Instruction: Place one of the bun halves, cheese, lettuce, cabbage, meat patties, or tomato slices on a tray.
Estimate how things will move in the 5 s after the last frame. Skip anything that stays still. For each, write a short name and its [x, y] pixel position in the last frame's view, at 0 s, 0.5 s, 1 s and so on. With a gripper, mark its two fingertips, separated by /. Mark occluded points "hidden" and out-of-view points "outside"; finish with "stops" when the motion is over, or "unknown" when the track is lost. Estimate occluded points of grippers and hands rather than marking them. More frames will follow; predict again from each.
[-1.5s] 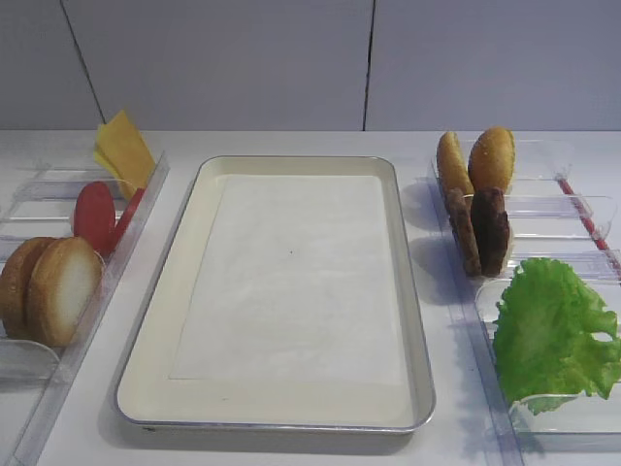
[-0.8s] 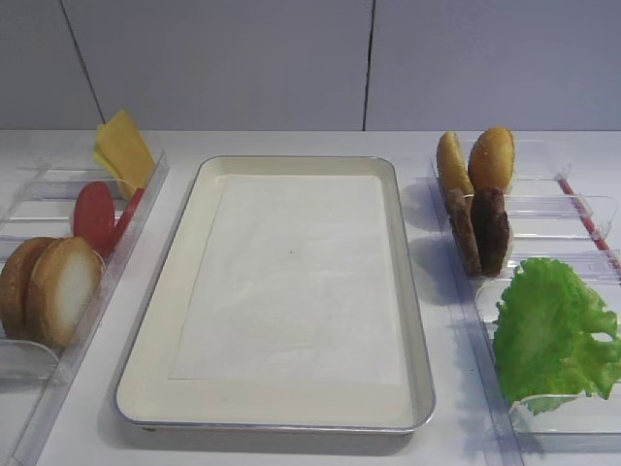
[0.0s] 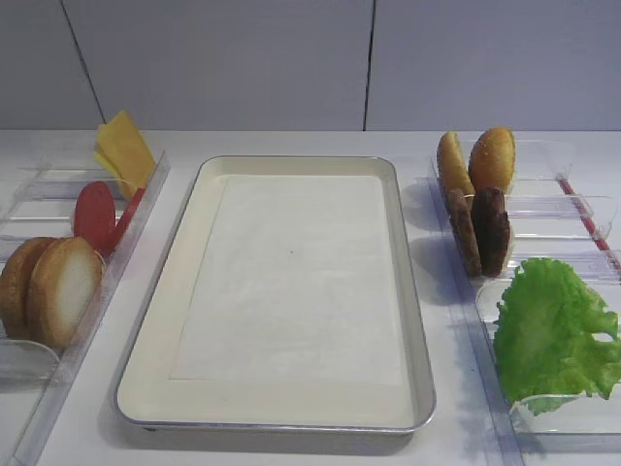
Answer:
bun half with pale cut face: [64, 292] [64, 292] [64, 292] [64, 292] [64, 292] [64, 292] [64, 292] [66, 293] [65, 292] [64, 282] [72, 258]
robot's left gripper: outside outside outside outside/[50, 228] [28, 245]/[79, 247] [32, 253]/[82, 256] [33, 254]/[83, 257] [45, 271]/[92, 274] [53, 273]/[69, 275] [50, 264]/[66, 266] [46, 241]/[63, 242]

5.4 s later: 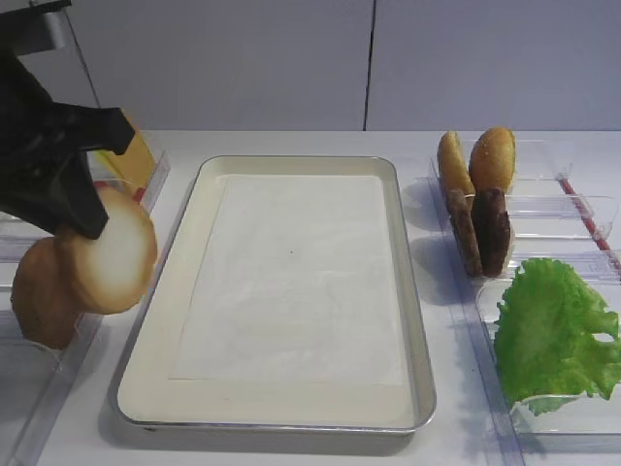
bun half with pale cut face: [106, 249] [191, 241] [249, 258] [279, 274] [299, 284] [300, 287] [292, 301] [289, 312] stops
robot's left gripper: [77, 233]/[93, 232] [163, 225]/[177, 220] [223, 242]/[235, 237] [263, 261]/[273, 255] [278, 276]/[288, 270] [277, 279]/[286, 274] [252, 300]/[275, 289] [232, 305]/[264, 292] [206, 252]/[241, 243] [108, 197]/[149, 198] outside/[22, 239]

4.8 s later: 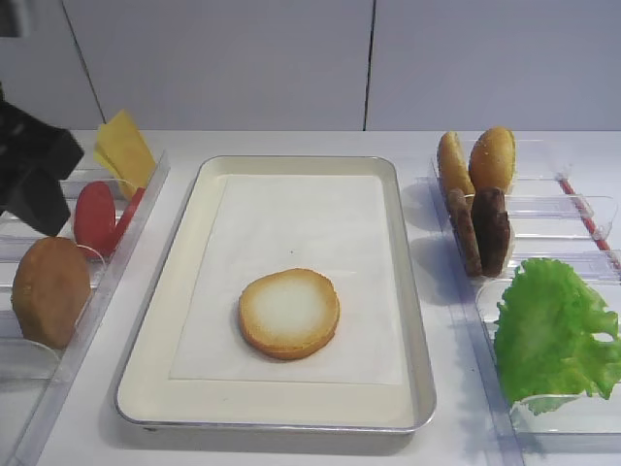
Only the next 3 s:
robot's left gripper: [13, 216]/[59, 223] outside outside outside stops

